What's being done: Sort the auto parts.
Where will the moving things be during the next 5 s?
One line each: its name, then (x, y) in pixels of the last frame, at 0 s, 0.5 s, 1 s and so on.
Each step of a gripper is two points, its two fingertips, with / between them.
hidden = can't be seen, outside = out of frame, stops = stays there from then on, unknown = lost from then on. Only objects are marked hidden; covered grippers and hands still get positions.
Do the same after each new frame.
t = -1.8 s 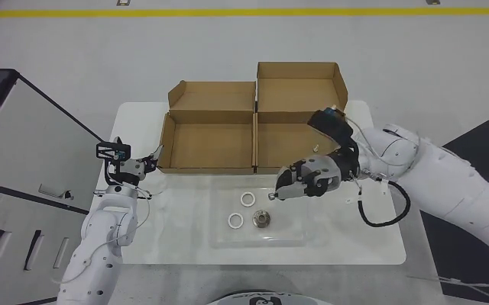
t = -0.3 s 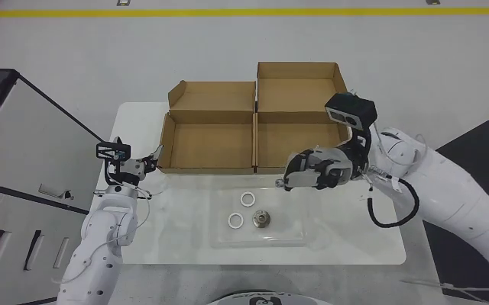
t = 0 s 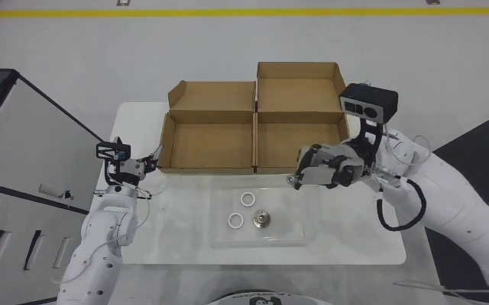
small silver bolt: (292, 180) (319, 184) (345, 191) (372, 202) (377, 207) (322, 196) (365, 189) (352, 184) (319, 180) (324, 178) (338, 176)
robot's right gripper: (290, 170)/(289, 170) (322, 169)/(320, 168) (329, 173)/(328, 172) (368, 176)/(365, 175) (369, 189)/(366, 188) (305, 181)/(304, 180) (357, 174)/(355, 173) (350, 167)/(348, 166) (301, 168)/(299, 167) (344, 161)/(342, 160) (344, 161)/(342, 160)

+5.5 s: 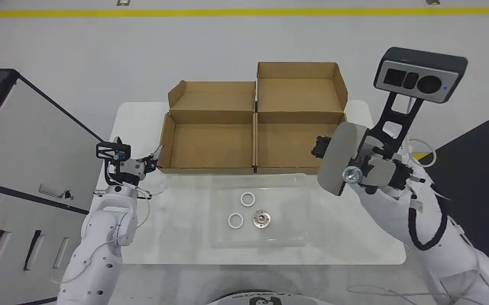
small silver bolt: (351, 175) (329, 146) (326, 132) (343, 136) (341, 134) (334, 133) (334, 137) (337, 140) (337, 142) (337, 141) (318, 126)
robot's right gripper: (344, 161)/(342, 160) (312, 143)/(310, 142) (330, 131)/(329, 131) (345, 137)/(345, 137) (341, 133)/(341, 132) (330, 133)/(330, 132) (332, 135)/(332, 135) (338, 142)/(339, 142) (337, 143)/(337, 143) (337, 142)/(337, 141) (315, 123)/(316, 123)

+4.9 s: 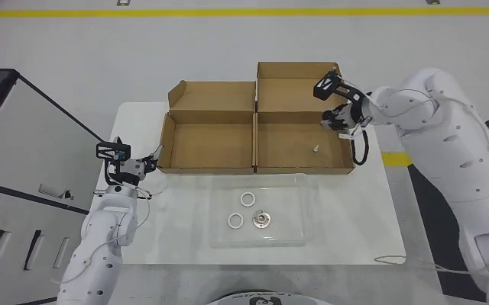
small silver bolt: (322, 124) (301, 130) (297, 142) (298, 146) (298, 149) stops
robot's right gripper: (321, 125)/(322, 124) (301, 131)/(301, 130) (297, 142)/(297, 141) (296, 147)/(296, 147) (296, 148)/(296, 148) (297, 148)/(297, 148) (295, 150)/(300, 145) (287, 148)/(312, 125) (278, 132)/(304, 111) (306, 131)/(320, 112) (357, 144)/(343, 128)

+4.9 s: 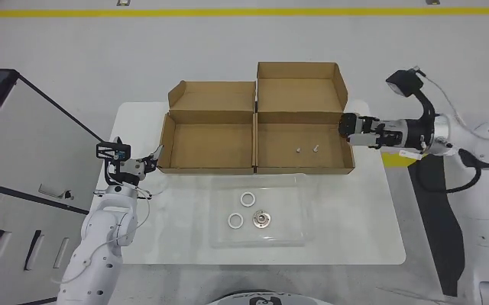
robot's left gripper: (114, 142)/(163, 148) (114, 142)/(163, 148) (114, 142)/(163, 148) (111, 136)/(162, 144) (137, 126)/(183, 159) (185, 140)/(209, 187) (209, 154)/(220, 201) (230, 165)/(236, 214) (229, 164)/(238, 213) (229, 164)/(238, 213) (241, 161)/(246, 211)
robot's right gripper: (348, 142)/(338, 126) (388, 142)/(359, 130) stops

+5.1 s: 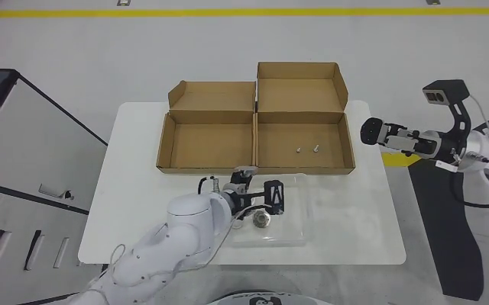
robot's left gripper: (249, 163)/(252, 213) (257, 179)/(250, 234) (259, 180)/(254, 233) (265, 186)/(261, 236) (263, 194)/(262, 231) (264, 201)/(263, 230) (262, 206)/(262, 229) (260, 209)/(259, 231) (259, 209)/(259, 229) (259, 211)/(259, 227) (261, 209)/(261, 216)

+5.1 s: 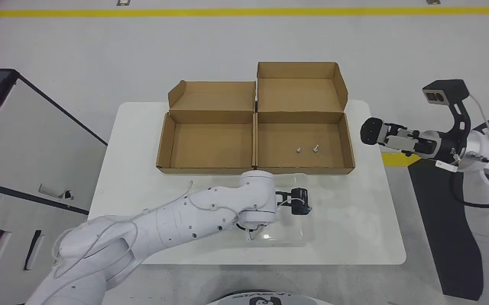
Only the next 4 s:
round metal flange: hidden (276, 204) (280, 199) (288, 193) (287, 186) (276, 184) (274, 184) (256, 168) (213, 156)
robot's left gripper: (263, 208)/(263, 215) (271, 204)/(271, 212) (278, 192)/(278, 201) (288, 188)/(288, 198) (287, 176)/(288, 188) (276, 174)/(276, 186) (272, 173)/(272, 186) (253, 158)/(253, 170) (211, 146)/(208, 160)

